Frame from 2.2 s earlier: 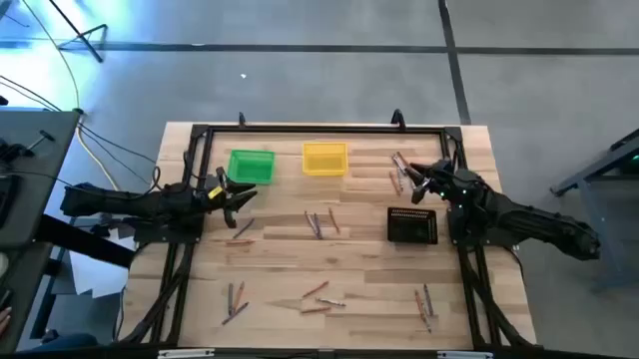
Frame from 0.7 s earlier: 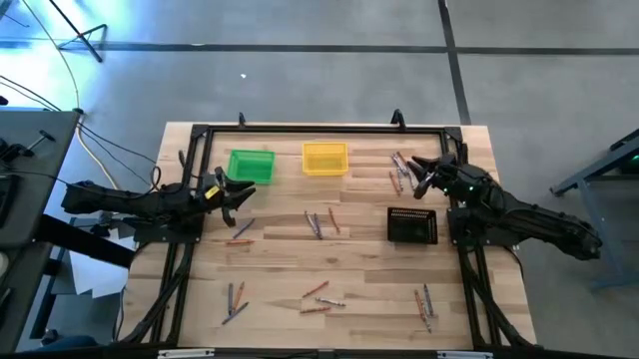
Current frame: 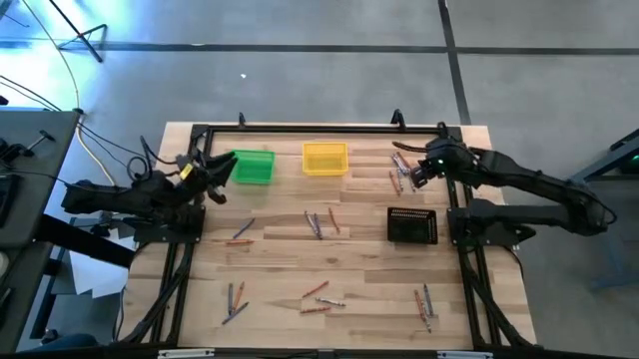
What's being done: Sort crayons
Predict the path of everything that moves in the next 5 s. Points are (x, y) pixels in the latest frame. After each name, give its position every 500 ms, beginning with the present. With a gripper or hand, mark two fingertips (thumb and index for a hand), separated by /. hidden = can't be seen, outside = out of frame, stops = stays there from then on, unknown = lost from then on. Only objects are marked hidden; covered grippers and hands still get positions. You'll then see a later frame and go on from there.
robot's left gripper: (233, 151)/(236, 156) (216, 134)/(221, 137) (223, 136)/(229, 139) stops
robot's right gripper: (420, 162)/(426, 159) (417, 176)/(424, 174) (415, 183)/(421, 180) (412, 182)/(418, 180) (410, 182)/(416, 179) (411, 183)/(412, 183) (418, 185)/(418, 185) (390, 144)/(390, 144) (330, 138)/(330, 138) (322, 151)/(323, 150) (321, 152)/(324, 150)

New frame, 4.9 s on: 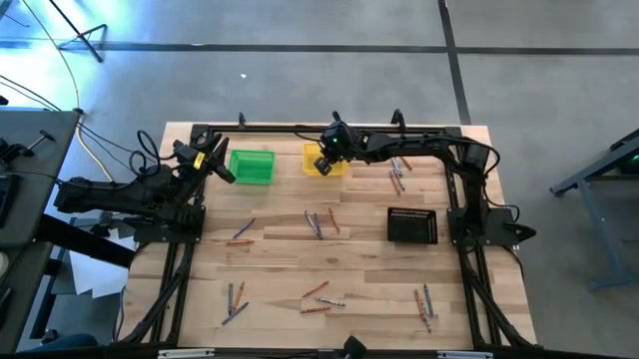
robot's right gripper: (322, 151)/(323, 150) (342, 152)/(346, 146) (401, 152)/(406, 147) (410, 164)/(416, 161) (400, 157)/(405, 154) (402, 161)/(408, 158) (403, 162)/(404, 162) (408, 157)/(408, 157) (391, 166)/(391, 165) (401, 210)/(401, 210) (412, 221)/(413, 221)

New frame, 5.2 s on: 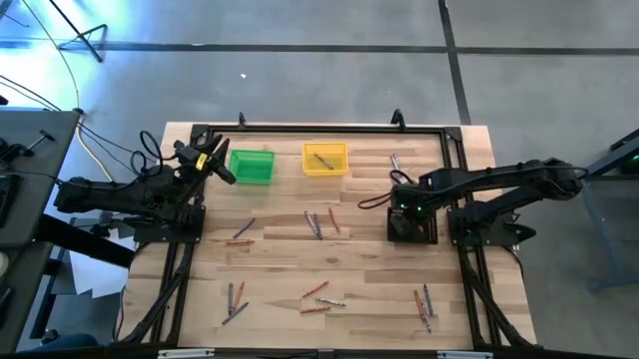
human hand: outside outside outside outside outside (572, 34)/(581, 41) (593, 59)/(600, 67) (621, 92)/(627, 103) (627, 95)/(632, 106) outside outside
robot's right gripper: (411, 221)/(414, 220) (409, 218)/(414, 215) (399, 183)/(404, 181) (395, 168)/(400, 165) (401, 167)/(406, 164) (399, 165)/(404, 162) (394, 156)/(398, 154) (394, 163)/(398, 160) (395, 163)/(396, 163) (397, 164)/(397, 164) (376, 150)/(376, 150)

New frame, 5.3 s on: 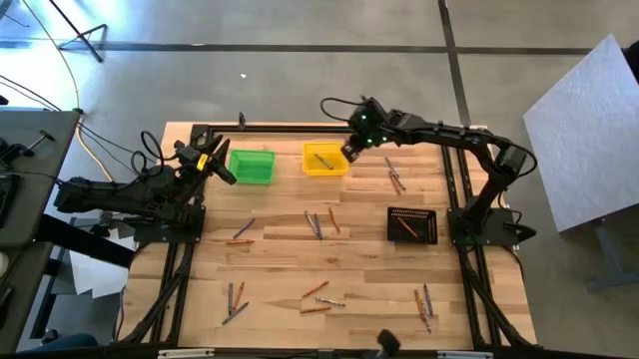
robot's right gripper: (345, 141)/(345, 141) (322, 138)/(322, 138) (319, 144)/(319, 144) (320, 149)/(324, 145) (346, 157)/(349, 151) (387, 174)/(392, 169) (394, 186)/(400, 182) (390, 184)/(396, 181) (389, 180)/(395, 176) (387, 178)/(393, 174) (386, 174)/(392, 171)

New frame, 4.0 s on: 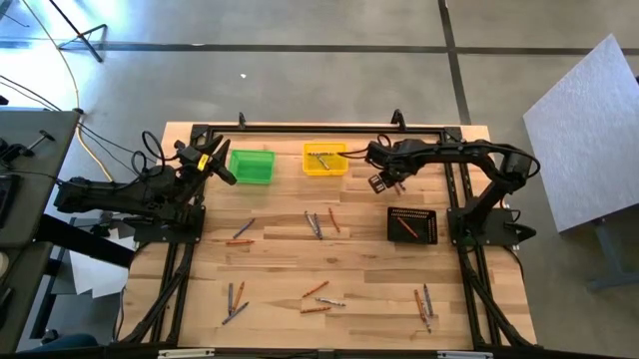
orange crayon: (394, 183) (394, 183) (394, 183) (394, 184) (393, 184) (392, 186) hidden hidden (370, 239) stops
robot's right gripper: (389, 180)/(395, 176) (387, 178)/(393, 174) (386, 174)/(392, 171) (389, 183)/(395, 179) (388, 187)/(394, 183) (388, 192)/(390, 190) (387, 188)/(388, 188) (388, 186)/(388, 186) (411, 211)/(412, 211) (388, 203)/(388, 203) (368, 220)/(370, 215)

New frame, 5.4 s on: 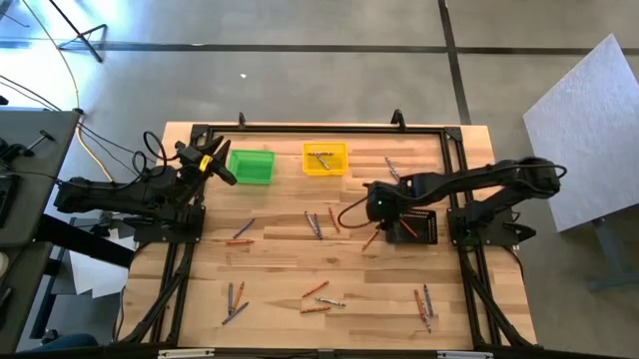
orange crayon: (370, 240) (370, 240) hidden hidden hidden hidden hidden hidden hidden (414, 232) (414, 232)
robot's left gripper: (224, 137)/(230, 140) (224, 137)/(230, 140) (224, 137)/(230, 140) (224, 137)/(230, 140) (224, 137)/(230, 140) (224, 137)/(230, 141) (224, 137)/(230, 141) (224, 137)/(230, 140) (227, 139)/(233, 142) (267, 187)/(269, 191) (263, 213)/(266, 217)
robot's right gripper: (377, 228)/(375, 221) (374, 241)/(370, 234) (372, 243)/(368, 237) (368, 238)/(368, 237) (361, 224)/(361, 224) (411, 216)/(411, 216) (428, 226)/(428, 226) (418, 226)/(418, 222) (405, 221)/(405, 216) (392, 208)/(392, 204) (392, 207)/(392, 203)

